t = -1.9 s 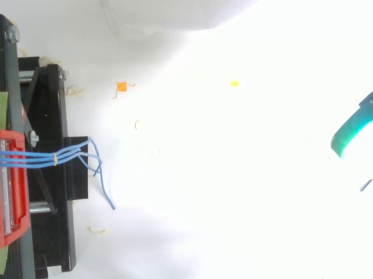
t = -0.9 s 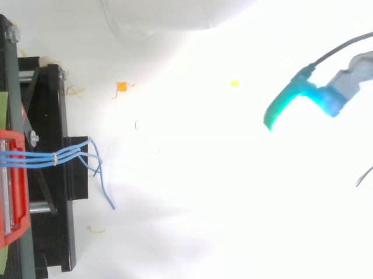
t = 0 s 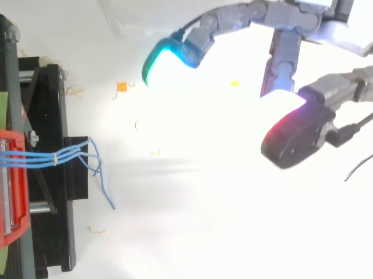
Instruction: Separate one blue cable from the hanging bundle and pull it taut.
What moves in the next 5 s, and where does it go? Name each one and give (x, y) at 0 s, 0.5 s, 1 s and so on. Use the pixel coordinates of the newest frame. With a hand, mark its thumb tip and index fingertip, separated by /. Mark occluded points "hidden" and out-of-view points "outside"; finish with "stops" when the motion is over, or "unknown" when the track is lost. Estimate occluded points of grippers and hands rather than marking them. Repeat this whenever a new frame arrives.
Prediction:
blue cable: (77, 148) (77, 148) (77, 148) (77, 148) (77, 148) (77, 149) (78, 161) (80, 167) (81, 162) (81, 153) (82, 145)
blue cable: (62, 157) (62, 157) (62, 157) (62, 157) (62, 157) (62, 158) (64, 167) (66, 171) (67, 166) (67, 159) (68, 153)
blue cable: (59, 162) (59, 162) (59, 162) (59, 162) (59, 162) (59, 163) (60, 171) (62, 175) (62, 171) (62, 164) (62, 158)
robot hand: (256, 145)/(160, 94) (178, 127)/(104, 90) (148, 138)/(92, 105) (133, 134)/(79, 101) (119, 147)/(67, 106) (106, 187)/(60, 140) (102, 213)/(60, 167) (102, 226)/(67, 187) (102, 195)/(69, 187) (102, 154)/(69, 182) (101, 113)/(69, 178)

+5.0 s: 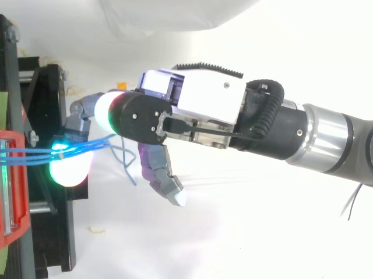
blue cable: (82, 145) (82, 137) (82, 139) (81, 135) (80, 124) (78, 113) (79, 112) (79, 115) stops
blue cable: (68, 153) (68, 145) (68, 147) (67, 143) (67, 133) (67, 122) stops
blue cable: (62, 158) (62, 149) (62, 151) (62, 147) (61, 139) (61, 132) (61, 133) (61, 136) (61, 143) stops
robot hand: (101, 113)/(69, 178) (78, 117)/(57, 175) (63, 173)/(58, 176) (65, 137)/(63, 170) (66, 137)/(66, 156) (66, 136)/(68, 142) (67, 137)/(70, 142) (68, 138)/(73, 145) (68, 144)/(74, 146) (72, 148)/(76, 147) (73, 148)/(77, 146)

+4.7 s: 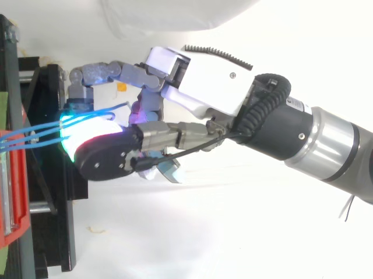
blue cable: (79, 117) (79, 115) (79, 113) (79, 113) (79, 107) (78, 100) (78, 100) (78, 100) (78, 96) (77, 92) (77, 91)
blue cable: (66, 125) (66, 123) (66, 122) (66, 122) (66, 119) (66, 113) (66, 113) (66, 114) (67, 117) (67, 121) (68, 124)
blue cable: (61, 139) (61, 145) (62, 151) (62, 154) (62, 154) (62, 152) stops
robot hand: (74, 149)/(77, 148) (72, 147)/(77, 144) (69, 145)/(78, 141) (73, 125)/(80, 144) (74, 111)/(83, 135) (72, 112)/(84, 123) (74, 120)/(85, 123) (73, 103)/(86, 123) (73, 101)/(86, 118) (75, 117)/(85, 112) (75, 125)/(85, 109)

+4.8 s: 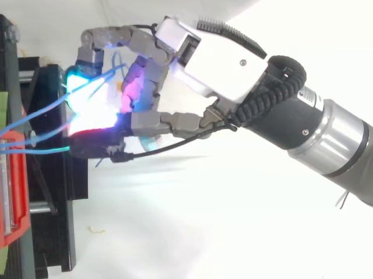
blue cable: (68, 124) (68, 125) (68, 127) (68, 127) (68, 121) (68, 115) (68, 125) (68, 120) (68, 110) (68, 117) (68, 122)
robot hand: (76, 127)/(85, 108) (74, 122)/(85, 110) (72, 117)/(84, 111) (70, 111)/(84, 113) (69, 104)/(83, 113) (69, 97)/(83, 114) (70, 108)/(83, 113) (73, 119)/(86, 110) (78, 137)/(90, 111) (73, 113)/(88, 108) (71, 106)/(87, 106)

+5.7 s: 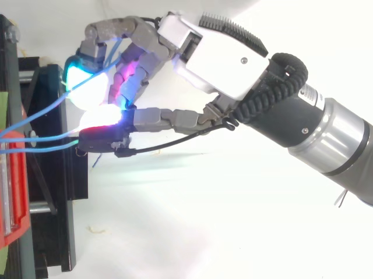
blue cable: (76, 88) (76, 89) (76, 89) (77, 89) (77, 89) (77, 88) (77, 86) (79, 81) (81, 78) (85, 80) (88, 83)
blue cable: (68, 134) (59, 135) (62, 130) (65, 125) (65, 117) stops
robot hand: (85, 122)/(89, 103) (83, 121)/(88, 104) (78, 112)/(88, 105) (72, 103)/(87, 106) (74, 95)/(89, 105) (77, 67)/(92, 106) (74, 90)/(91, 101) (79, 86)/(98, 92) (85, 85)/(105, 85) (92, 90)/(111, 85) (99, 95)/(117, 86)

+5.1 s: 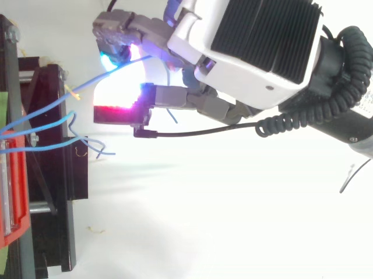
blue cable: (89, 83) (92, 89) (95, 94) (98, 98) (98, 98) (98, 98) (99, 103) (102, 113) (104, 119) (107, 123) (109, 127)
robot hand: (100, 96)/(118, 86) (113, 101)/(128, 89) (126, 106)/(138, 91) (136, 109)/(146, 93) (136, 110)/(146, 93) (135, 109)/(146, 93) (136, 114)/(147, 98) (145, 125)/(157, 110) (150, 133)/(162, 119) (153, 143)/(167, 126) (157, 154)/(172, 133)

